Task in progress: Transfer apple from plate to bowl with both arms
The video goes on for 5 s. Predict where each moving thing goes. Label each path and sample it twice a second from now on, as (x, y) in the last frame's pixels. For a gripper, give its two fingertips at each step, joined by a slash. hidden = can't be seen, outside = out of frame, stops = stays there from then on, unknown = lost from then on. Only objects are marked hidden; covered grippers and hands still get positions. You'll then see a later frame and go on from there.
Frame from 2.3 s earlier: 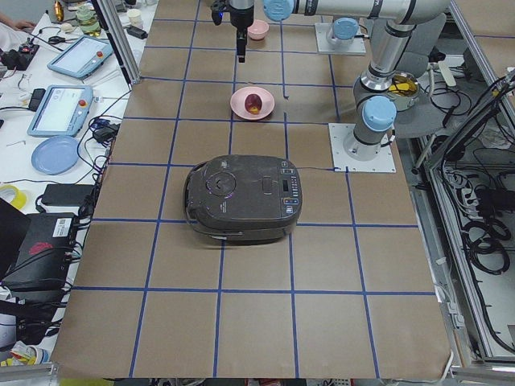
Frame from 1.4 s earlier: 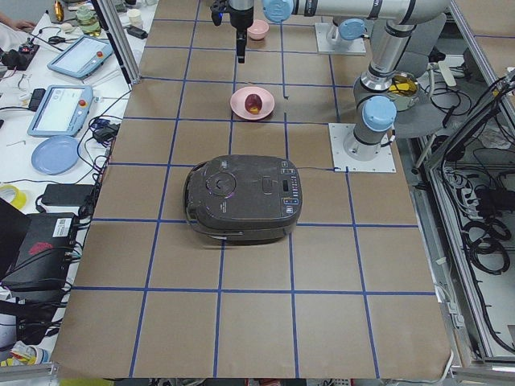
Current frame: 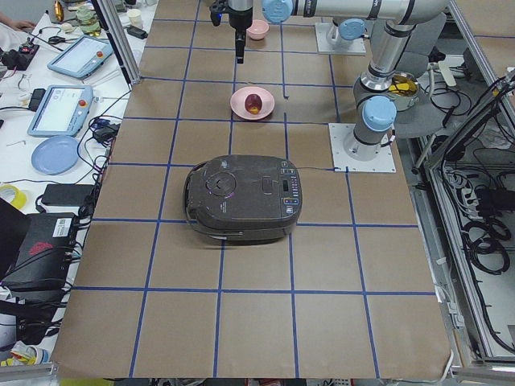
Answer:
left gripper: (240, 64)/(240, 60) (239, 67)/(239, 63) (240, 73)/(240, 69) (242, 84)/(242, 78) (245, 93)/(245, 87) (247, 102)/(247, 96) (249, 111)/(249, 104) (250, 112)/(251, 105) (251, 111)/(252, 105) (252, 109)/(254, 103) (253, 109)/(256, 102)
right gripper: outside outside outside outside outside outside (258, 27)/(258, 23) (255, 28)/(255, 24) (252, 32)/(252, 28) (253, 39)/(253, 35) (253, 43)/(253, 39)

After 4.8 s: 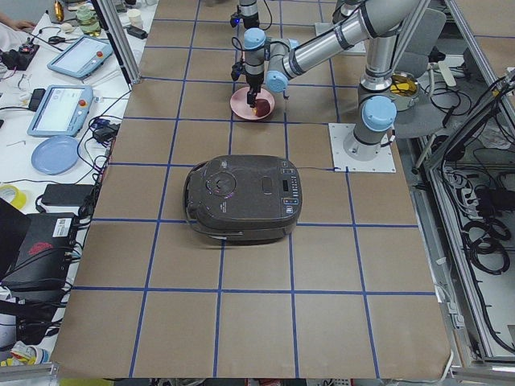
red apple: (262, 107) (262, 107) (262, 107) (260, 103) (253, 88) (246, 73) (244, 62) (244, 52) (246, 49) (250, 52) (252, 54)
left gripper: (252, 108)/(255, 101) (254, 110)/(257, 103) (256, 113)/(260, 105) (256, 111)/(260, 103) (251, 96)/(253, 88) (246, 81)/(246, 72) (245, 69)/(244, 61) (246, 59)/(244, 52) (249, 56)/(246, 49) (254, 58)/(251, 51) (251, 59)/(249, 53)

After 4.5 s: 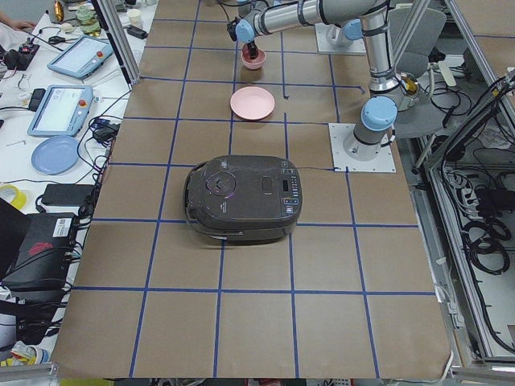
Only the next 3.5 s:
left gripper: (254, 58)/(251, 51) (251, 59)/(248, 53) (247, 60)/(246, 54) (241, 66)/(241, 59) (232, 75)/(233, 68) (229, 75)/(230, 69) (230, 71)/(231, 64) (231, 67)/(231, 60)

